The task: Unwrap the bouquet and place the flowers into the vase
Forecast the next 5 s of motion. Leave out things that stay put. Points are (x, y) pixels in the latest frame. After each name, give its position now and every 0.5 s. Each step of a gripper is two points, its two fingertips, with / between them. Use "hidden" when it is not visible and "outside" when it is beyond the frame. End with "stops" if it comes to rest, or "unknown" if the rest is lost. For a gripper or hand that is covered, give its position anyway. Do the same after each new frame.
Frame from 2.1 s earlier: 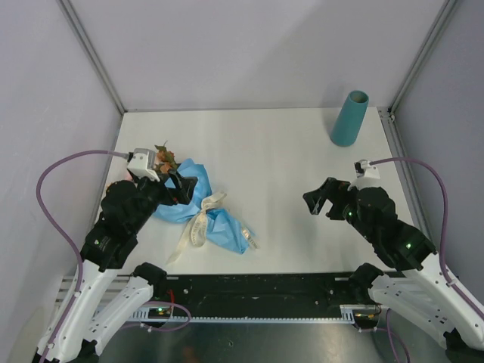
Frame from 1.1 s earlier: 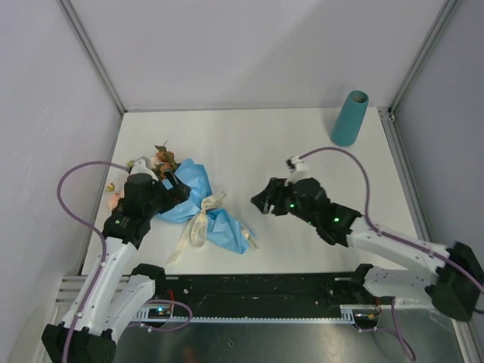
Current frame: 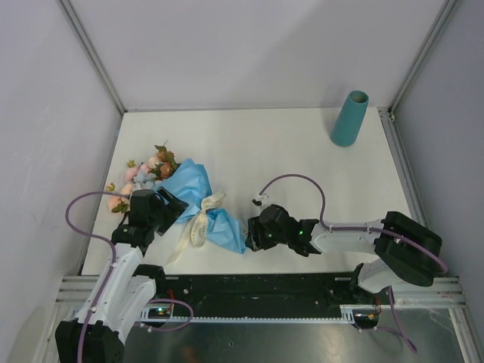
cream ribbon: (204, 222) (204, 222) (204, 220) (207, 216) (218, 208) (236, 203) (238, 207) (231, 211) stops
robot's left gripper: (173, 220)/(186, 204) (175, 219)/(186, 204) (174, 221)/(183, 209) (172, 223)/(182, 211) (171, 225)/(180, 212) (170, 225)/(179, 212) (171, 219)/(181, 204) (164, 208)/(178, 193) (166, 225)/(179, 210) (166, 229)/(178, 213) (166, 232)/(177, 217)
robot's right gripper: (246, 244)/(256, 240) (252, 242)/(252, 242) (262, 217)/(262, 217) (279, 193)/(279, 193) (314, 171)/(314, 171) (377, 139)/(377, 139) (314, 166)/(326, 171) (240, 219)/(251, 215) (203, 235)/(213, 228) (209, 233)/(211, 231) (219, 220)/(219, 220)

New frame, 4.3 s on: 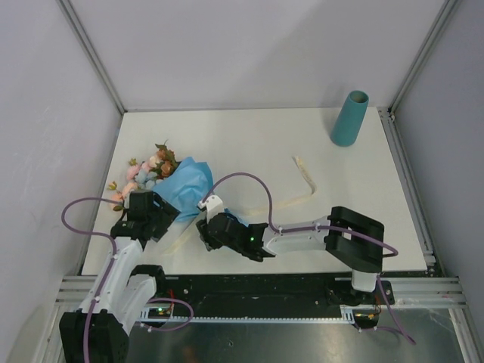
cream ribbon: (231, 211) (231, 209) (231, 207) (232, 206) (233, 208) (233, 209) (233, 209) (239, 209) (249, 208) (249, 211) (253, 213)
blue wrapping paper: (202, 203) (202, 203) (202, 203) (203, 203) (203, 203) (203, 203) (203, 203) (205, 202) (214, 200) stops
bunch of pastel flowers: (146, 178) (146, 178) (146, 178) (146, 178) (146, 178) (146, 178) (146, 178) (150, 176) (165, 171) stops
robot's left gripper: (166, 228)/(178, 212) (166, 232)/(177, 216) (165, 230)/(176, 215) (160, 220)/(172, 204) (157, 220)/(170, 203) (166, 219)/(178, 204) (169, 220)/(181, 205) (168, 224)/(179, 208) (168, 224)/(180, 209) (165, 217)/(177, 199) (168, 223)/(182, 204)
robot's right gripper: (202, 236)/(211, 230) (217, 224)/(217, 224) (229, 209)/(229, 209) (230, 199)/(231, 198) (212, 212)/(221, 207) (209, 218)/(217, 213) (201, 207)/(206, 203) (215, 199)/(215, 199) (233, 205)/(233, 205) (214, 220)/(222, 209) (208, 246)/(208, 234)

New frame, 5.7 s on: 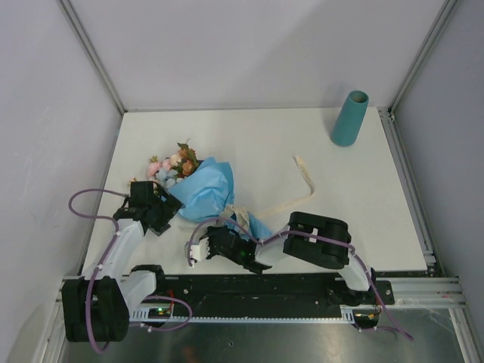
cream ribbon: (256, 213) (257, 209) (263, 200) (269, 197) (272, 201) (274, 204) stops
robot's left gripper: (170, 224)/(183, 206) (170, 223)/(182, 206) (170, 223)/(181, 207) (168, 224)/(180, 207) (168, 224)/(180, 208) (167, 219)/(179, 202) (168, 212)/(181, 196) (177, 217)/(188, 203) (183, 211)/(186, 205) stops
robot's right gripper: (208, 228)/(208, 228) (204, 219)/(204, 219) (260, 177)/(260, 177) (309, 158)/(309, 158) (344, 140)/(344, 140) (321, 170)/(333, 173) (258, 186)/(271, 187) (225, 194)/(234, 196) (221, 196)/(229, 199) (223, 201)/(230, 204) (227, 201)/(227, 201)

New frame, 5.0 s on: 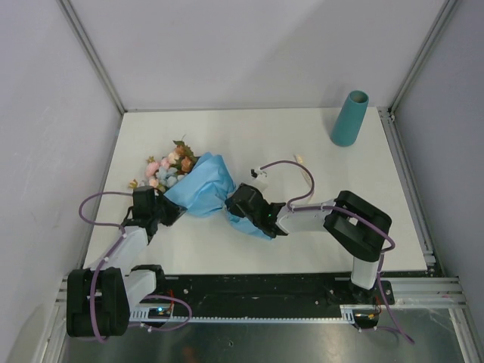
cream ribbon: (277, 207) (276, 205) (276, 203) (276, 202) (276, 201) (276, 201) (276, 200) (277, 194) (278, 190) stops
blue wrapping paper: (219, 195) (215, 193) (213, 192) (213, 191) (212, 191) (213, 193) (213, 194) (210, 192) (206, 188) stops
bunch of pastel flowers: (166, 170) (163, 170) (161, 170) (160, 171) (158, 171) (159, 171) (159, 172) (157, 173) (151, 176) stops
robot's right gripper: (227, 201)/(227, 201) (221, 198)/(223, 199) (220, 198)/(224, 200) (215, 190)/(219, 191) (217, 192)/(218, 192) (223, 194)/(224, 194) (214, 194)/(217, 195) (211, 192)/(216, 193) (212, 185)/(212, 185) (215, 177)/(215, 177) (219, 187)/(221, 187)

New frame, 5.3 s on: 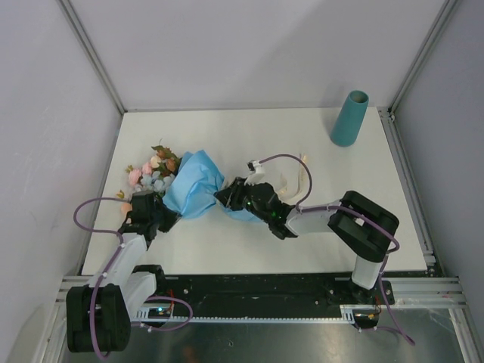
cream ribbon: (281, 189) (281, 189) (281, 189) (275, 185) (272, 184) (272, 185) (270, 184) (267, 183) (261, 181) (252, 177) (299, 162)
robot's left gripper: (180, 215)/(180, 215) (180, 215)/(180, 215) (180, 215)/(180, 215) (180, 215)/(180, 215) (176, 213)/(176, 213) (176, 217)/(176, 217) (174, 216)/(174, 216) (173, 216)/(173, 216) (172, 215)/(172, 215) stops
robot's right gripper: (215, 193)/(220, 193) (215, 194)/(221, 194) (214, 193)/(220, 194) (216, 183)/(216, 183) (224, 185)/(224, 185) (215, 190)/(215, 190) (224, 183)/(224, 183) (211, 188)/(211, 188) (235, 166)/(235, 166) (282, 134)/(282, 134) (342, 96)/(342, 96)

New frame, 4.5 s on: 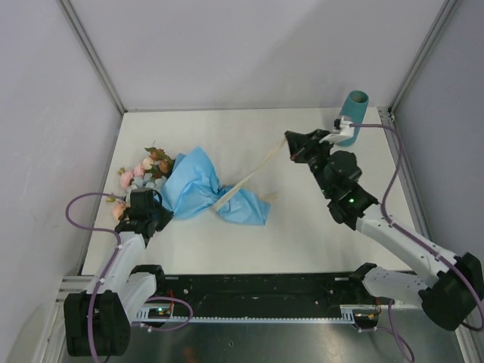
cream ribbon: (251, 177) (302, 161) (341, 145) (362, 130) (384, 114) (376, 129) (367, 145) (361, 159) (365, 158) stops
robot's left gripper: (171, 215)/(171, 215) (170, 213)/(170, 213) (170, 211)/(170, 211) (171, 210)/(171, 210) (173, 210)/(173, 210) (174, 210)/(174, 210) (175, 209)/(175, 209) (175, 206)/(175, 206) (175, 205)/(175, 205) (175, 204)/(175, 204) (173, 203)/(177, 199)
robot's right gripper: (286, 132)/(286, 132) (348, 93)/(348, 93) (408, 49)/(408, 49) (453, 8)/(453, 8) (439, 8)/(439, 8) (385, 108)/(385, 108) (365, 136)/(375, 148) (373, 149)/(386, 164) (347, 181)/(355, 189) (348, 177)/(351, 182) (351, 163)/(358, 171)

